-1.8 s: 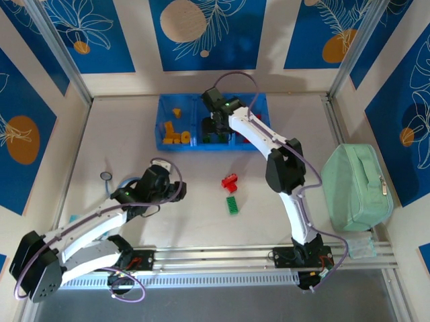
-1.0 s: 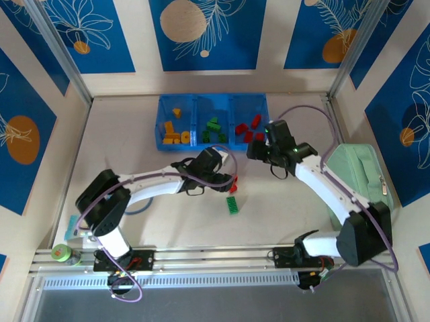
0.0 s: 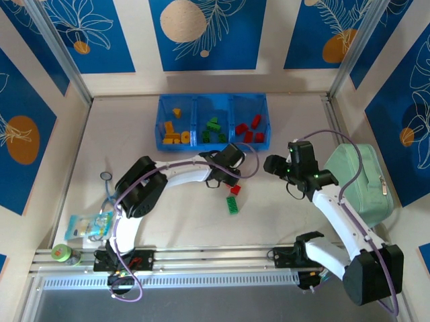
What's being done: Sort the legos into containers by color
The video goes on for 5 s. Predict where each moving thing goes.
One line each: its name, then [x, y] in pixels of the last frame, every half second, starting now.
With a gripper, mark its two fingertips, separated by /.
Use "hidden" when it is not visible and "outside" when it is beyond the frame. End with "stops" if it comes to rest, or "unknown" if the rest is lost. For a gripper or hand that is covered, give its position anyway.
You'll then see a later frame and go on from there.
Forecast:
long red lego brick: [230, 181] hidden hidden hidden hidden [251, 121] [251, 121] [251, 121] hidden hidden hidden
square red lego brick: [235, 189] [235, 189] [235, 189] [235, 189] [235, 189] [235, 189] hidden hidden hidden hidden [240, 125]
robot's left gripper: [231, 176]/[235, 179] [239, 148]/[244, 151] [245, 122]/[250, 123] [243, 112]/[253, 115] [234, 111]/[252, 117] [210, 129]/[228, 135] [185, 168]/[203, 173] [179, 176]/[197, 179] [181, 178]/[199, 183] [181, 181]/[199, 187] [184, 185]/[202, 193]
robot's right gripper: [270, 163]/[285, 169] [278, 174]/[293, 183] [275, 181]/[289, 189] [269, 184]/[283, 191] [260, 188]/[275, 192] [242, 186]/[258, 188] [232, 188]/[247, 188] [234, 190]/[242, 189] [236, 159]/[243, 159] [247, 130]/[254, 131] [244, 129]/[259, 131]

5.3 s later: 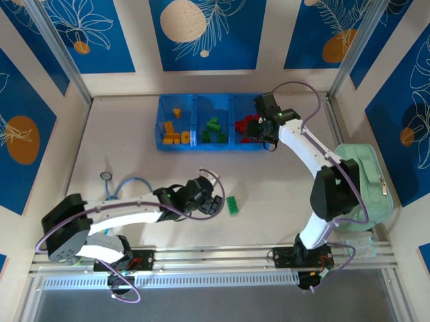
long green lego brick: [232, 205] hidden hidden hidden hidden [212, 134] stops
robot's left gripper: [201, 188]/[219, 198] [220, 199]/[238, 205] [224, 204]/[235, 206] [218, 189]/[225, 190] [209, 141]/[215, 141] [214, 129]/[220, 129] [209, 127]/[222, 128] [182, 126]/[199, 128] [135, 153]/[159, 154] [126, 165]/[150, 167] [113, 175]/[138, 174]
robot's right gripper: [251, 134]/[267, 137] [256, 147]/[272, 151] [263, 159]/[279, 164] [261, 166]/[276, 172] [257, 183]/[271, 187] [262, 186]/[276, 191] [262, 187]/[277, 193] [266, 168]/[284, 171] [273, 173]/[297, 175] [280, 175]/[306, 177] [282, 176]/[307, 178]

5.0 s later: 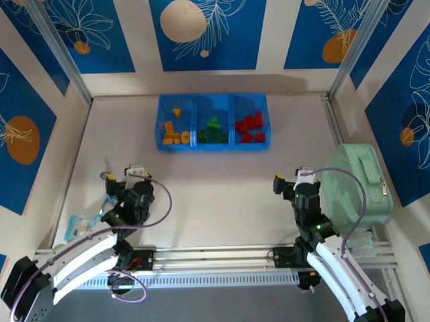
robot's left gripper: [113, 175]/[138, 173] [106, 181]/[132, 175] [100, 178]/[125, 169] [103, 173]/[127, 164] [110, 165]/[134, 159] [127, 157]/[152, 158] [121, 150]/[145, 149] stops
robot's right gripper: [282, 176]/[307, 178] [287, 171]/[312, 176] [292, 164]/[316, 171] [292, 157]/[315, 165] [297, 159]/[318, 169] [271, 154]/[294, 152] [278, 147]/[301, 149] stops

